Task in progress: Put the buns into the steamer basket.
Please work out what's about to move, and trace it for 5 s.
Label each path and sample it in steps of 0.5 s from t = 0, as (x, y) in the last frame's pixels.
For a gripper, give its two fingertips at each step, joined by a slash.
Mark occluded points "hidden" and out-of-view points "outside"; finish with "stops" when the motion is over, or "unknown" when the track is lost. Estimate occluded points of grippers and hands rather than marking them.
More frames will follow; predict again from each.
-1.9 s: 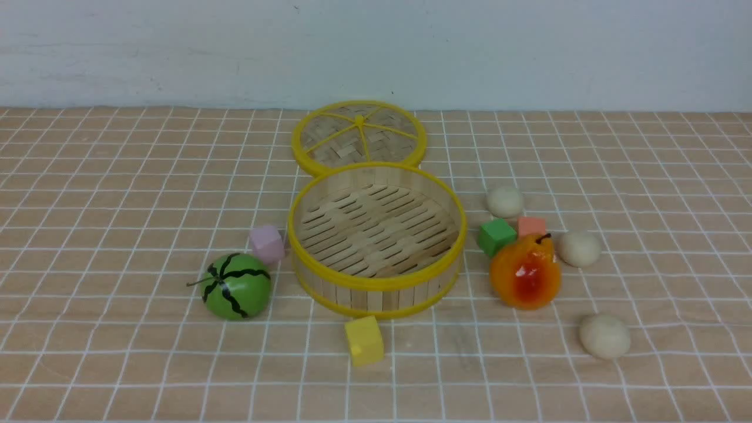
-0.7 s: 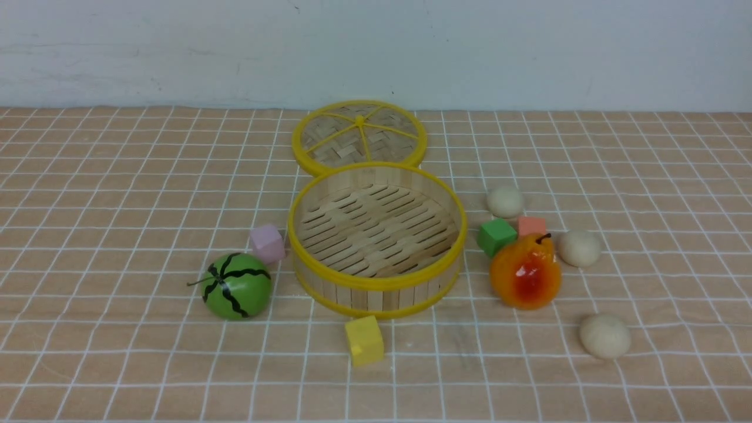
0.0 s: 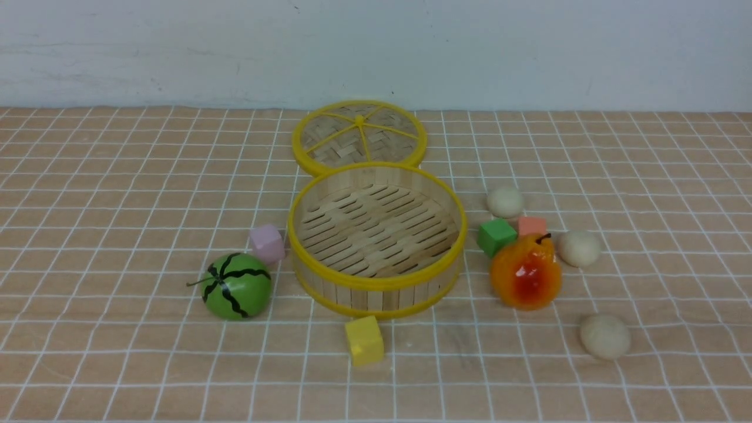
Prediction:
white bun: (579, 248) (579, 248) (579, 248) (580, 241) (581, 205) (583, 169) (405, 206) (390, 229) stops
robot's right gripper: outside outside (628, 230)/(657, 225) (580, 216)/(608, 214) (570, 235)/(591, 234) (581, 153)/(583, 153) (407, 188)/(409, 188) (382, 216)/(398, 214) (465, 141)/(498, 128) (505, 177)/(534, 175) (498, 183)/(523, 181)

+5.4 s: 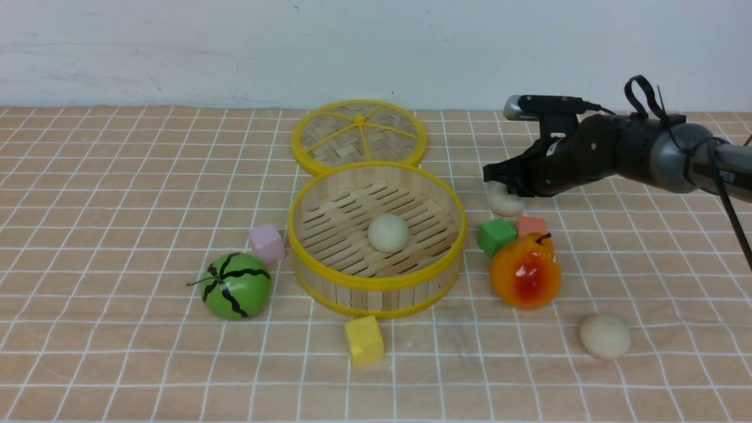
white bun: (505, 200) (465, 120) (349, 196) (353, 206) stops
white bun: (604, 336) (604, 336) (604, 336) (604, 336) (604, 336) (604, 336) (604, 337) (604, 334) (555, 266) (454, 215) (422, 219)
robot's right gripper: (512, 186)/(514, 186) (468, 102)/(469, 102) (352, 174)/(353, 174) (345, 197)/(363, 195) (358, 142)/(405, 133) (590, 189)/(632, 182) (600, 310)/(621, 307) (596, 330)/(602, 329) (595, 247)/(597, 247) (417, 201)/(419, 200) (430, 205)/(431, 205)

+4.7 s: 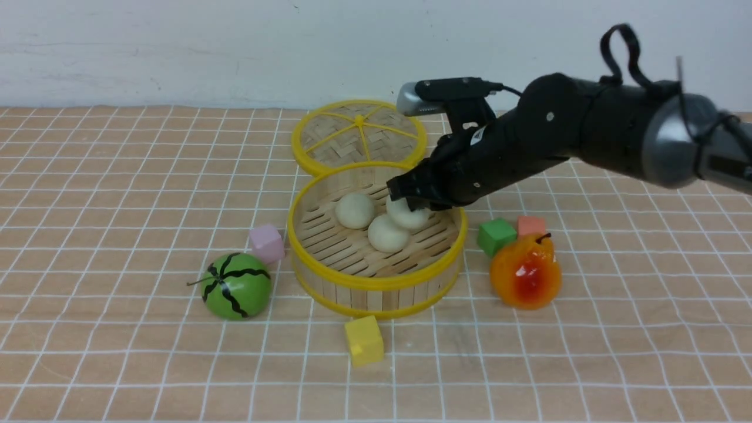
white bun: (408, 210) (431, 226) stops
robot's right gripper: (411, 198)/(412, 197) (431, 217)/(435, 216) (427, 180)/(470, 168) (737, 70)/outside outside outside outside outside outside stops

